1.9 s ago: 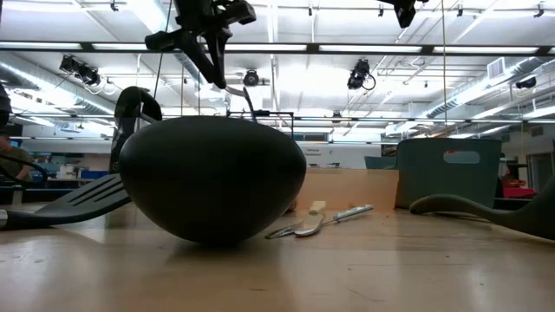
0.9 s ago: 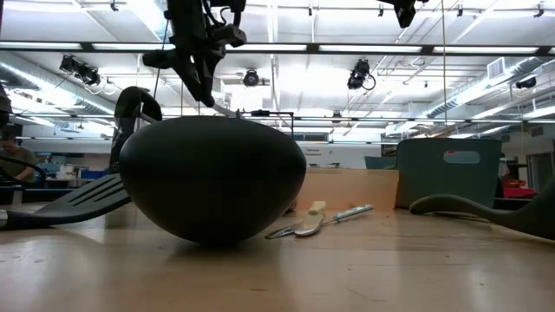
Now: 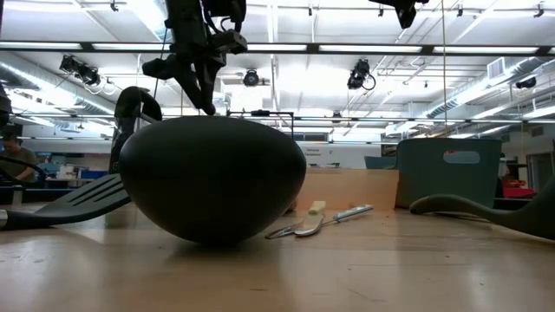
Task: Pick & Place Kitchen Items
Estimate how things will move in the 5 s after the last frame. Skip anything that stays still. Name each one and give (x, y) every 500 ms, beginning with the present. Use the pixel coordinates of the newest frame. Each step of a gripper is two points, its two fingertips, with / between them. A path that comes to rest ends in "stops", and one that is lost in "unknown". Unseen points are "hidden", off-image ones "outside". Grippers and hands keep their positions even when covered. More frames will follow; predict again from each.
robot's left gripper: (198, 106)/(207, 104) (197, 107)/(208, 104) (194, 108)/(212, 104) (219, 74)/(236, 65) (256, 43)/(268, 32) (276, 18)/outside (260, 8)/outside outside (240, 18)/outside (242, 14)/outside (246, 7)/outside
robot's right gripper: outside outside outside outside outside outside outside outside outside outside/(413, 2) outside/(410, 7)

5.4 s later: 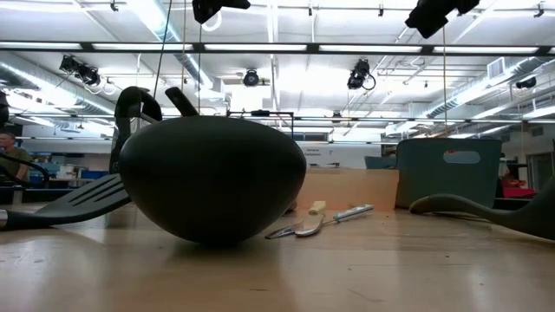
robot's left gripper: (247, 6)/outside outside stops
robot's right gripper: (421, 9)/(406, 24) (433, 20)/(415, 34) (434, 35)/(415, 47) (434, 55)/(416, 66) (419, 66)/(419, 83) (437, 58)/(440, 83) (470, 5)/(461, 51) outside/(488, 43) (494, 55)/(476, 91) (485, 102)/(445, 118) (481, 129)/(428, 131)

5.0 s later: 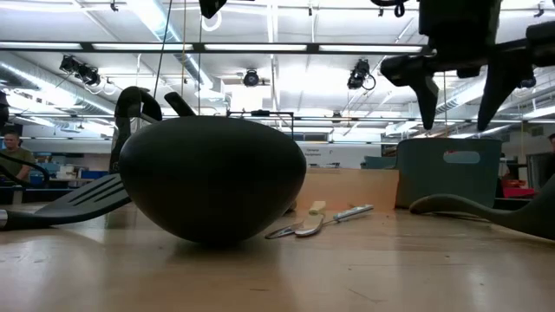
black plastic ladle: (513, 211) (513, 211) (513, 211) (513, 211) (512, 211) (510, 198) (505, 177) (501, 174) (499, 172) (467, 147) (416, 107)
robot's right gripper: (481, 129)/(428, 131) (474, 173)/(424, 166) (477, 196)/(426, 185) (472, 209)/(423, 195) (466, 216)/(417, 201) (454, 215)/(419, 203) (447, 212)/(425, 205) (449, 212)/(427, 205) (450, 213)/(429, 206) (433, 200)/(412, 192) (428, 195)/(408, 188)

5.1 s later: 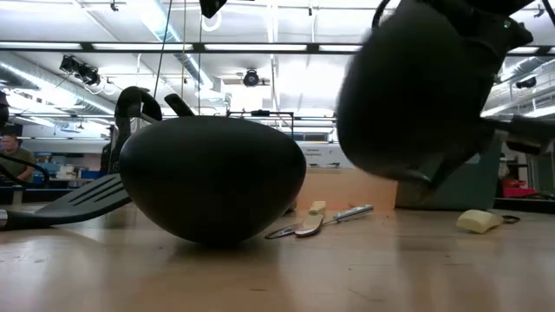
black plastic ladle: (406, 99) (362, 72) (347, 67) (347, 59) (360, 43) (374, 27) (387, 15) (396, 14) (392, 30) (401, 49) (415, 33)
robot's right gripper: (428, 189)/(408, 182) (421, 154)/(404, 150) (413, 132)/(399, 130) (408, 121)/(398, 119) (407, 96)/(399, 95) (408, 77)/(401, 77) (414, 56)/(408, 57) (416, 50)/(413, 52) (422, 67)/(421, 70) (432, 84)/(432, 87) (437, 59)/(438, 63)

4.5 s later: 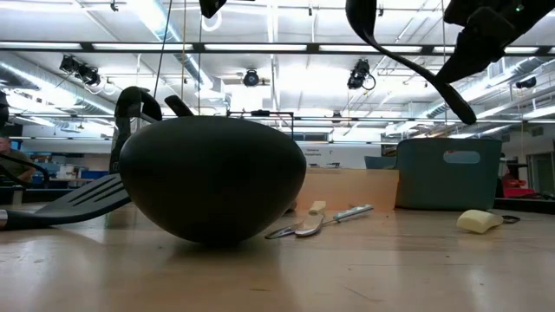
black plastic ladle: (401, 49) (415, 33) (429, 17) (444, 9) (461, 30) (466, 49) (457, 64) (459, 72) (462, 100) (470, 133) (471, 150)
robot's right gripper: (432, 84)/(432, 87) (437, 59)/(438, 63) (447, 38)/(448, 43) (461, 22)/(462, 28) (491, 42)/(493, 49) (502, 55)/(506, 61) (493, 67)/(498, 72) (491, 75)/(497, 79) (488, 86)/(492, 90) (524, 120)/(528, 123) (523, 122)/(527, 124)

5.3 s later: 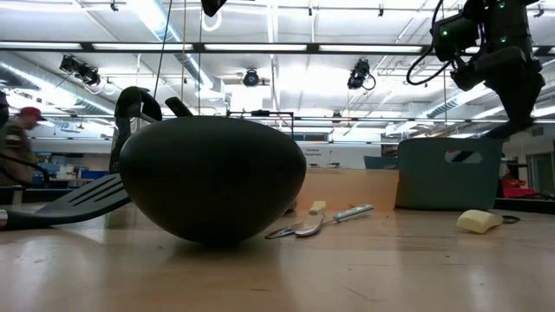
black plastic ladle: (460, 156) (450, 159) stops
robot's right gripper: (517, 122)/(523, 126) (508, 115)/(516, 120) (460, 75)/(469, 83) (435, 52)/(443, 64) (419, 28)/(424, 43) (401, 25)/(402, 42) (409, 22)/(402, 41) (412, 29)/(398, 43) (423, 43)/(398, 55) (447, 78)/(409, 84) (474, 111)/(426, 112)

